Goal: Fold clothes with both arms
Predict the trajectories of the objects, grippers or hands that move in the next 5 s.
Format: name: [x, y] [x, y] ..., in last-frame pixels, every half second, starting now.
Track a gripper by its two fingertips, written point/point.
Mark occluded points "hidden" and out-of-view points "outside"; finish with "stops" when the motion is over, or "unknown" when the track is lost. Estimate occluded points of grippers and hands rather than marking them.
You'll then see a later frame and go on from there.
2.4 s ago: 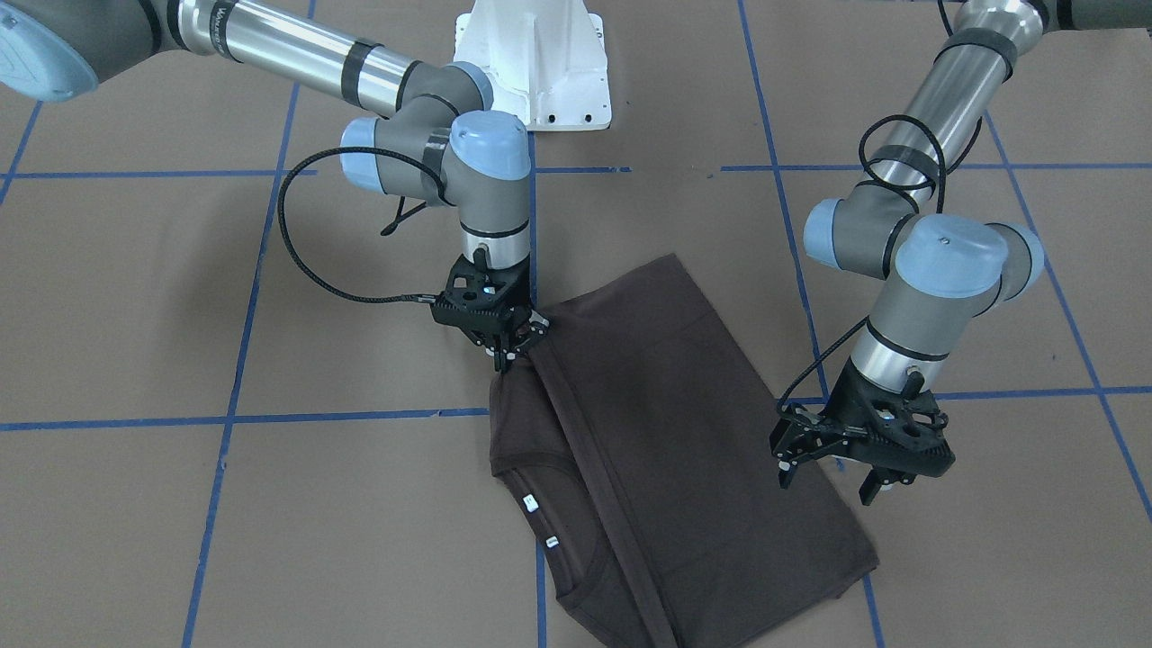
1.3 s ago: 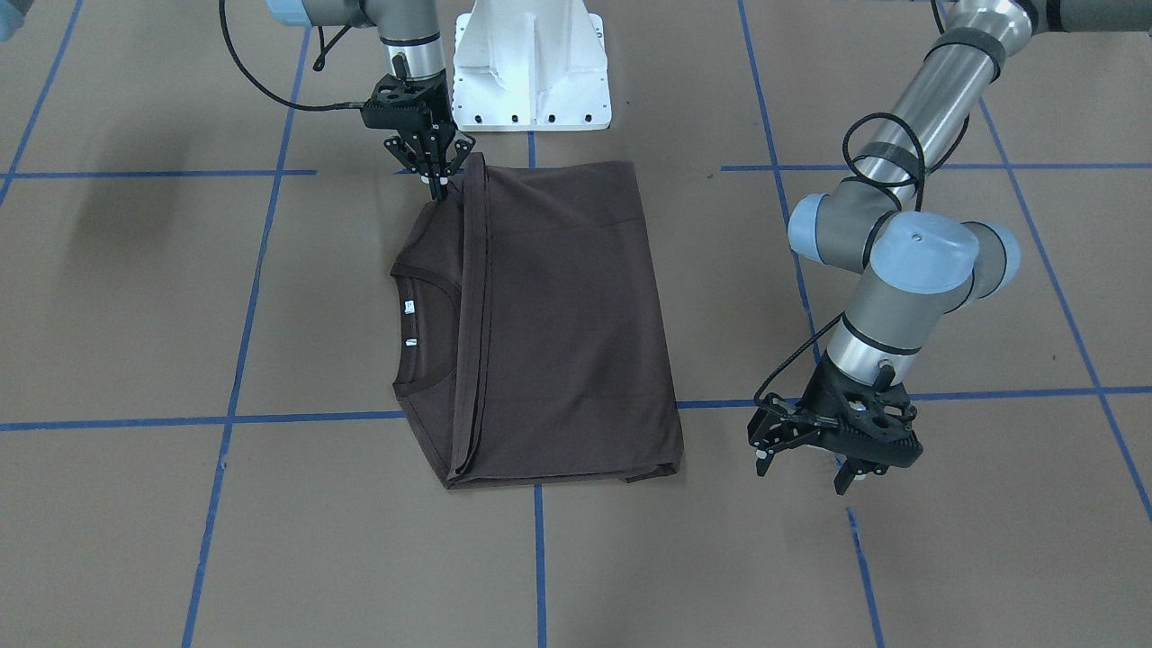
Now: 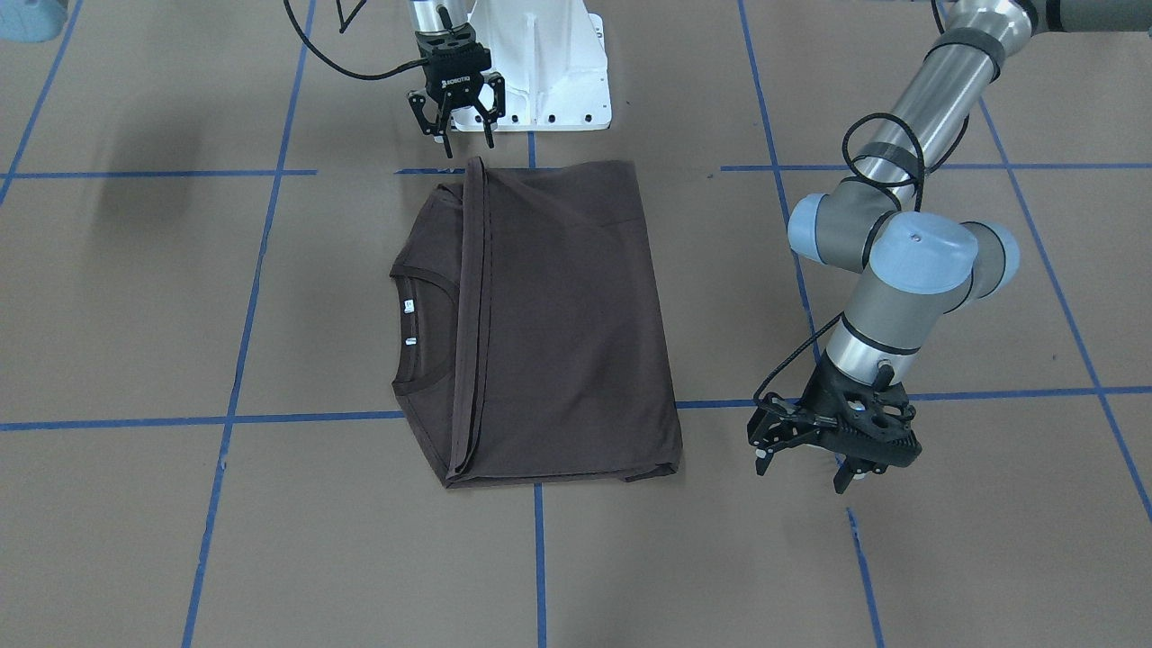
robot's left gripper: [833, 489]/[761, 471] [833, 489]/[761, 471] [833, 489]/[761, 471] [834, 487]/[762, 470] [834, 487]/[762, 469] [834, 487]/[762, 469] [834, 487]/[762, 469] [830, 485]/[758, 467] [776, 442]/[708, 425] [717, 296]/[661, 279] [670, 211]/[632, 198]
robot's right gripper: [492, 147]/[452, 157] [492, 150]/[465, 158] [490, 155]/[469, 161] [481, 162]/[477, 163] [483, 164]/[483, 164] [469, 168]/[469, 168] [445, 164]/[444, 164] [461, 145]/[439, 149] [473, 126]/[417, 143] [440, 145]/[385, 162] [433, 152]/[378, 169]

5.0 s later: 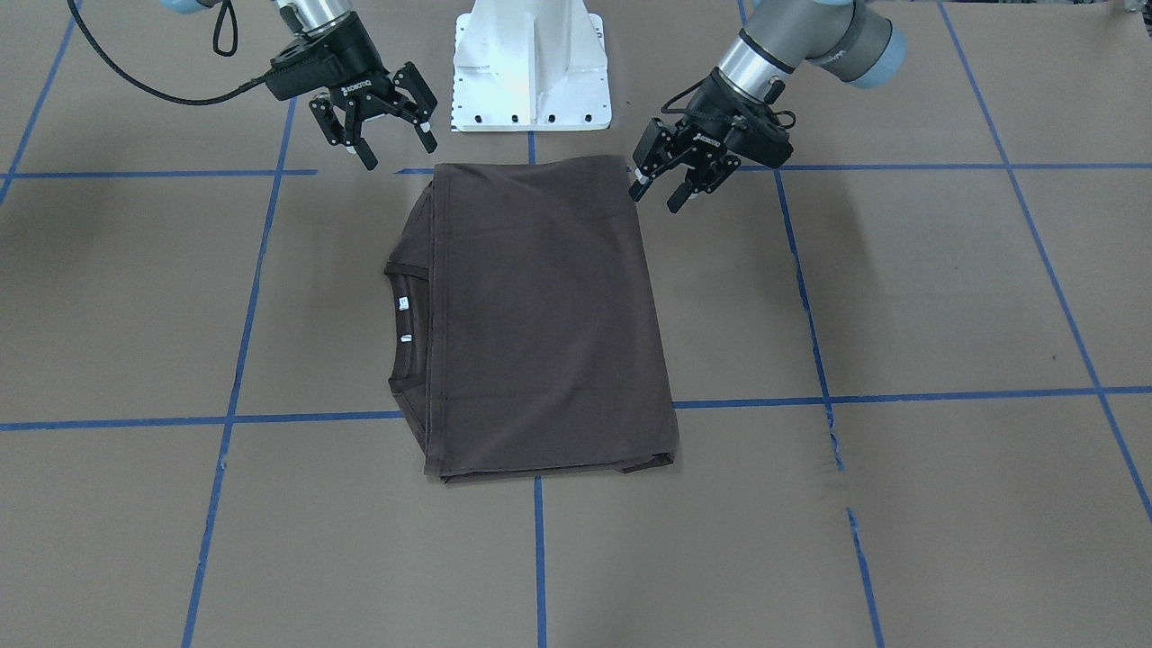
robot's left gripper: [670, 211]/[632, 198] [678, 203]/[626, 183] [662, 197]/[635, 195] [645, 181]/[621, 182] [636, 174]/[614, 175] [623, 164]/[601, 165] [615, 167]/[609, 168] [608, 165]/[607, 165] [600, 161]/[599, 161] stops
robot's right gripper: [433, 152]/[378, 169] [430, 155]/[375, 171] [430, 156]/[375, 172] [429, 157]/[374, 172] [429, 157]/[373, 172] [428, 157]/[373, 173] [428, 158]/[373, 174] [434, 163]/[380, 174] [455, 182]/[405, 174] [459, 187]/[413, 177] [454, 191]/[416, 182]

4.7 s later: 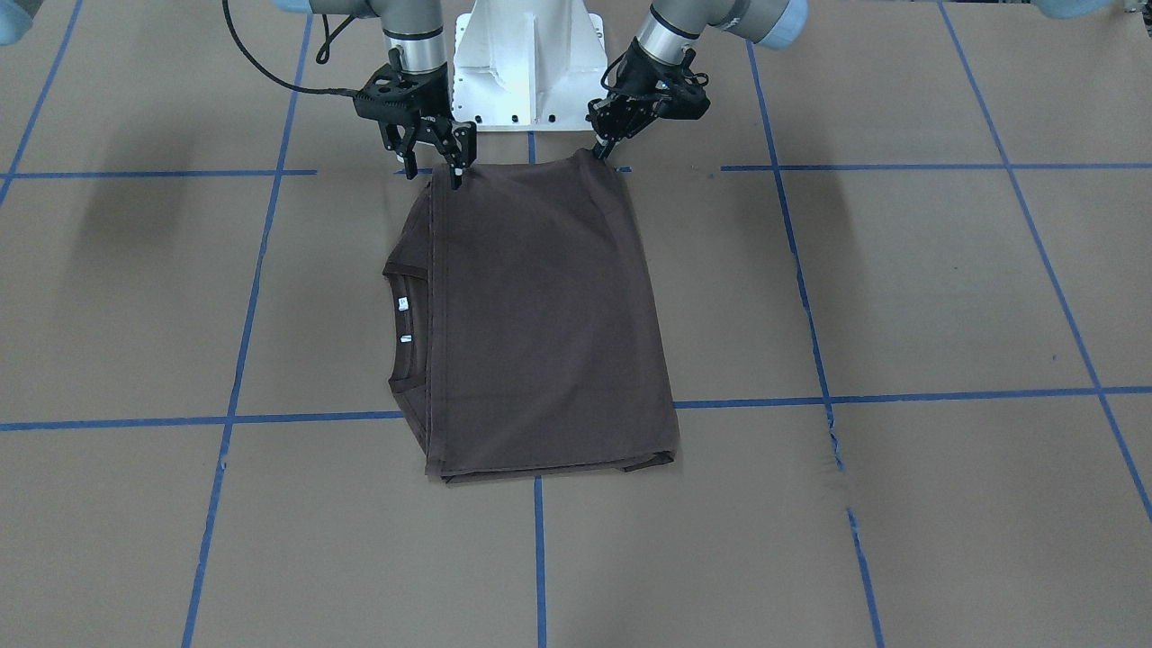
dark brown T-shirt: [535, 322] [535, 322] [535, 322] [534, 318] [532, 290] [531, 261] [531, 245] [536, 259] [540, 273] [541, 286] [539, 292]
robot's left gripper: [597, 159]/[597, 159] [598, 159]/[597, 159] [598, 159]/[597, 159] [598, 158]/[597, 158] [597, 158]/[597, 158] [595, 119]/[594, 119] [608, 45]/[608, 45] [617, 96]/[616, 96] [642, 175]/[641, 175] [649, 255]/[648, 255] [664, 306]/[663, 306]
robot's right gripper: [458, 188]/[415, 178] [454, 191]/[416, 182] [453, 189]/[418, 181] [446, 192]/[425, 187] [439, 191]/[437, 190] [444, 167]/[442, 167] [427, 94]/[425, 94] [440, 133]/[438, 133] [446, 199]/[444, 199] [459, 272]/[457, 272] [462, 301]/[460, 300]

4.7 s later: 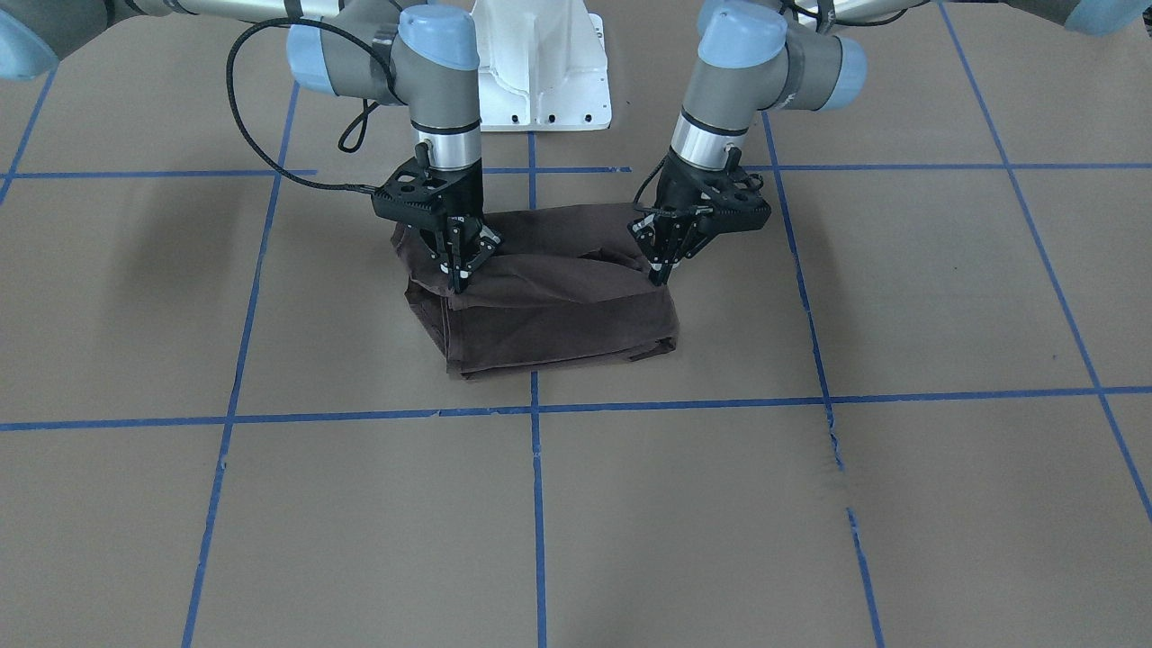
robot's left gripper: [656, 283]/[655, 283] [664, 312]/[664, 312] [675, 315]/[661, 315] [719, 317]/[661, 312] [720, 314]/[659, 309] [719, 314]/[658, 309] [712, 311]/[651, 306] [670, 291]/[611, 287] [646, 274]/[588, 271] [651, 282]/[594, 279] [662, 311]/[602, 313]
robot's right gripper: [461, 289]/[459, 289] [461, 305]/[458, 304] [485, 305]/[458, 299] [539, 282]/[478, 273] [545, 297]/[484, 290] [516, 340]/[453, 332] [493, 380]/[426, 367] [507, 369]/[438, 358] stops

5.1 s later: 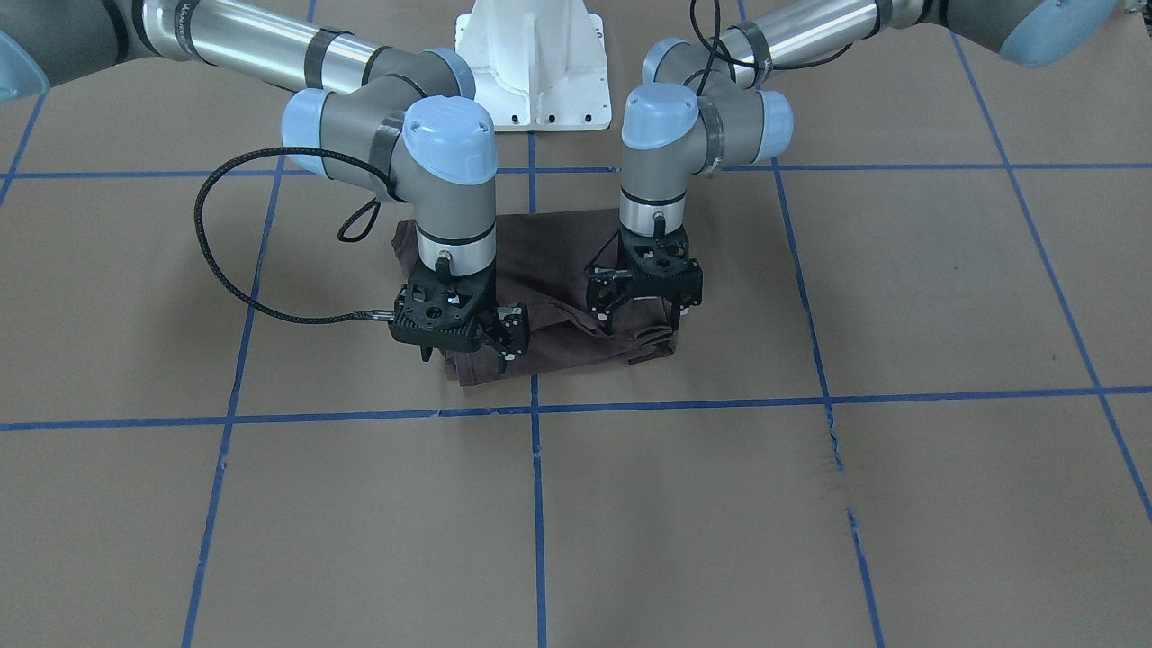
robot's left gripper: [671, 329]/[611, 332] [722, 379]/[656, 383] [722, 365]/[653, 360] stops
robot's right gripper: [501, 369]/[432, 358] [498, 361]/[429, 350] [507, 338]/[455, 330] [484, 335]/[455, 332] [476, 340]/[451, 337] [461, 344]/[461, 344] [457, 350]/[456, 350] [473, 345]/[451, 339] stops

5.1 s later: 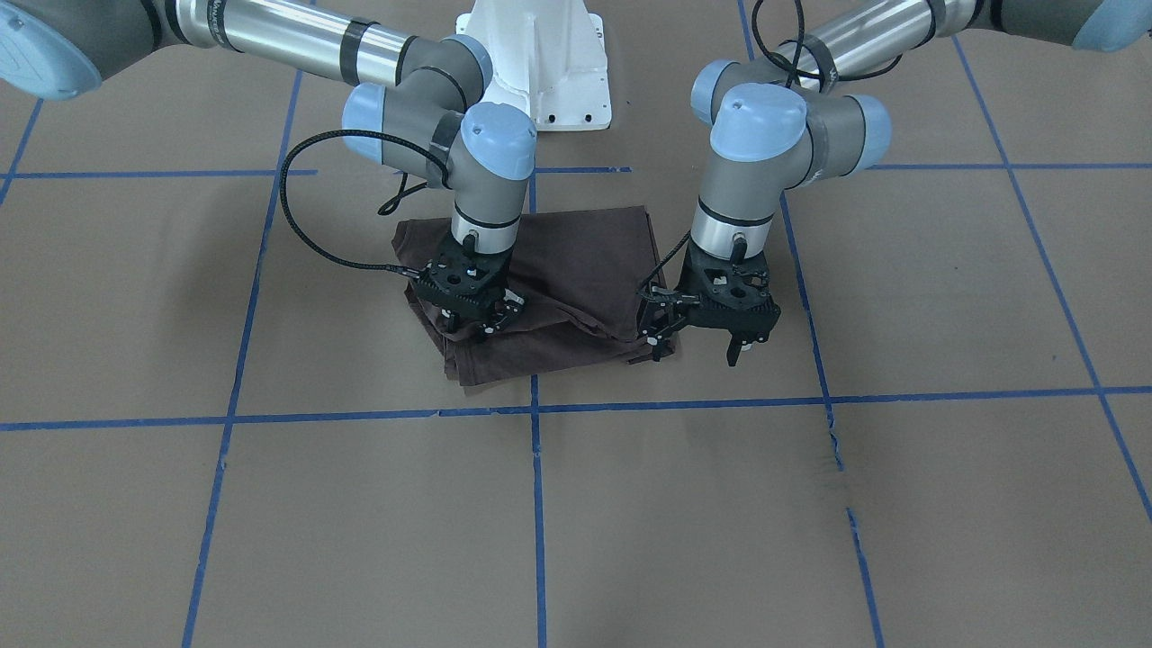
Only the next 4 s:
dark brown T-shirt: [538, 295] [538, 295] [530, 301] [512, 314] [495, 328] stops
robot's left gripper: [727, 363]/[658, 358] [727, 363]/[658, 358] [729, 363]/[660, 358] [729, 363]/[661, 357] [729, 362]/[660, 356] [722, 355]/[654, 348] [748, 314]/[680, 303] [905, 273]/[829, 255] [1078, 253]/[1002, 244]
robot's right gripper: [482, 339]/[455, 329] [477, 334]/[470, 331] [458, 354]/[457, 353] [436, 372]/[435, 371] [415, 388]/[414, 388] [435, 402]/[394, 388] [389, 364]/[313, 354] [127, 287]/[33, 290] outside

